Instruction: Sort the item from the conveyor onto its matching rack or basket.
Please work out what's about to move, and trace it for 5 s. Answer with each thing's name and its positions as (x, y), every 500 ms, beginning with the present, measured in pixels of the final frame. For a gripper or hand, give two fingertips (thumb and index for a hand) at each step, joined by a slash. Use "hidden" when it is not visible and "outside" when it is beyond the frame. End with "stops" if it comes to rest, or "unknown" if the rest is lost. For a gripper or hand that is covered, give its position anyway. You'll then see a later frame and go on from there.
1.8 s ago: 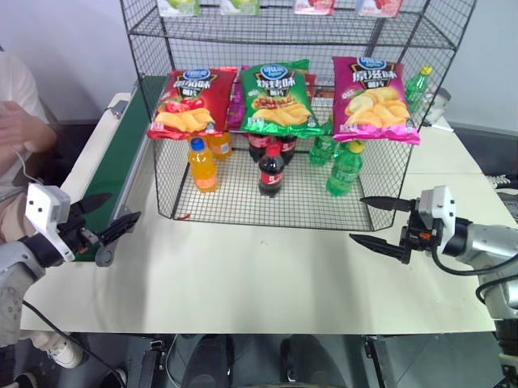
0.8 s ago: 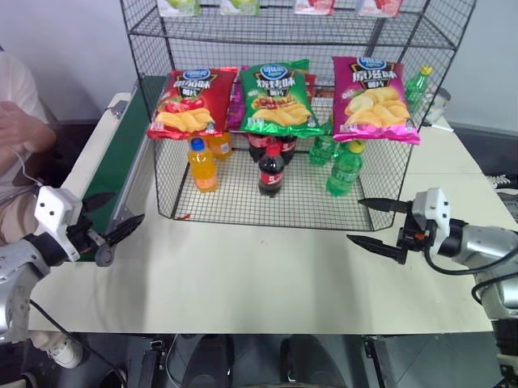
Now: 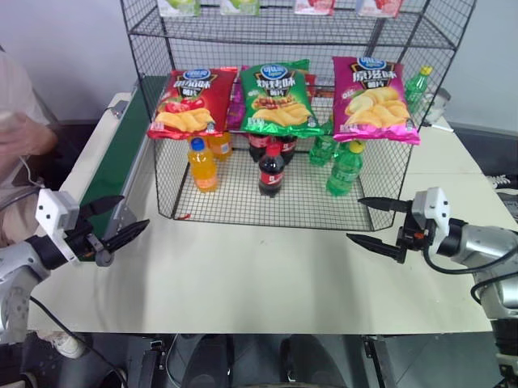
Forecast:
green chip bag: (279, 100) (279, 100) (280, 100) (209, 109) (96, 140) (22, 171) (25, 159) (121, 111) (157, 95) (134, 112) (124, 129)
left gripper: (125, 196)/(151, 220) (125, 195)/(150, 219) (126, 196)/(150, 219) (126, 199)/(150, 221) (123, 202)/(148, 225) (122, 204)/(146, 227) (122, 204)/(146, 227) (122, 205)/(146, 228) (123, 207)/(147, 230) (122, 210)/(146, 234) (120, 211)/(145, 234)
right gripper: (358, 200)/(346, 234) (355, 201)/(343, 236) (353, 203)/(342, 237) (352, 204)/(341, 238) (350, 203)/(340, 238) (347, 203)/(337, 238) (343, 204)/(334, 240) (342, 204)/(334, 240) (342, 205)/(333, 240) (340, 204)/(331, 240) (334, 202)/(326, 238)
hand on the left: (11, 121)/(19, 129) (138, 117)/(159, 112) (232, 121)/(254, 114) (172, 119)/(188, 111) outside outside (22, 145)/(30, 148) (112, 104)/(121, 112) (150, 87)/(154, 99) outside (18, 242)/(20, 257)
hand on the right: (15, 114)/(4, 131) (24, 160)/(24, 179) (30, 176)/(32, 195) (29, 167)/(24, 191) (22, 165)/(15, 190) (18, 168)/(12, 189) (21, 173)/(13, 191) (19, 165)/(6, 191) (17, 165)/(2, 194) (17, 161)/(0, 189) (2, 181)/(0, 204)

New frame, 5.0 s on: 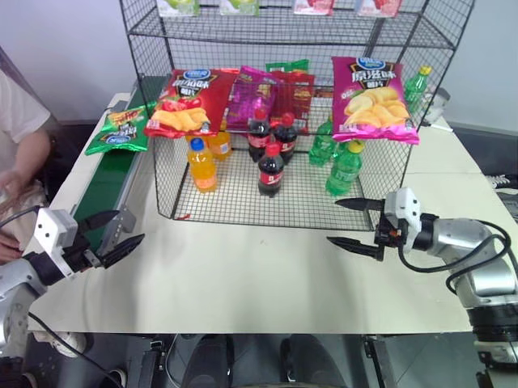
green chip bag: (124, 129) (112, 151) (100, 176) (86, 204) (95, 214) (109, 219) (136, 231) (205, 222) (247, 207) (256, 206) (260, 210)
left gripper: (120, 211)/(145, 234) (114, 209)/(142, 234) (67, 222)/(99, 255) (52, 226)/(82, 260) (68, 226)/(92, 249) (90, 225)/(106, 235) (126, 224)/(137, 226) (175, 211)/(186, 212) (209, 195)/(220, 194) (219, 192)/(231, 191) (213, 191)/(222, 201)
right gripper: (334, 202)/(326, 238) (307, 206)/(302, 245) (285, 206)/(283, 247) (275, 216)/(277, 259) (278, 215)/(280, 257) (284, 210)/(283, 250) (287, 205)/(286, 245) (298, 205)/(305, 230) (303, 203)/(306, 229) (291, 215)/(287, 237) (279, 226)/(276, 237)
hand on the left: (18, 242)/(20, 257) (8, 255)/(9, 264) outside outside outside outside outside outside outside outside outside

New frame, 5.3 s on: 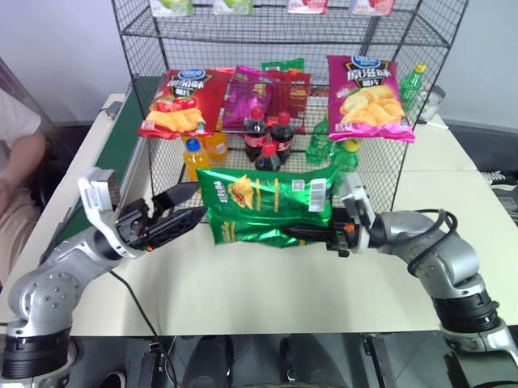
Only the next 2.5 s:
green chip bag: (267, 206) (280, 120) (284, 89) (282, 89) (274, 91) (273, 93)
left gripper: (202, 183)/(208, 209) (175, 173)/(193, 195) (176, 172)/(197, 193) (180, 176)/(202, 198) (183, 179)/(206, 201) (184, 180)/(207, 202)
right gripper: (281, 221)/(278, 229) (301, 132)/(298, 140) (305, 94)/(300, 102) (299, 87)/(289, 105) (290, 77)/(273, 113) (282, 72)/(264, 121)

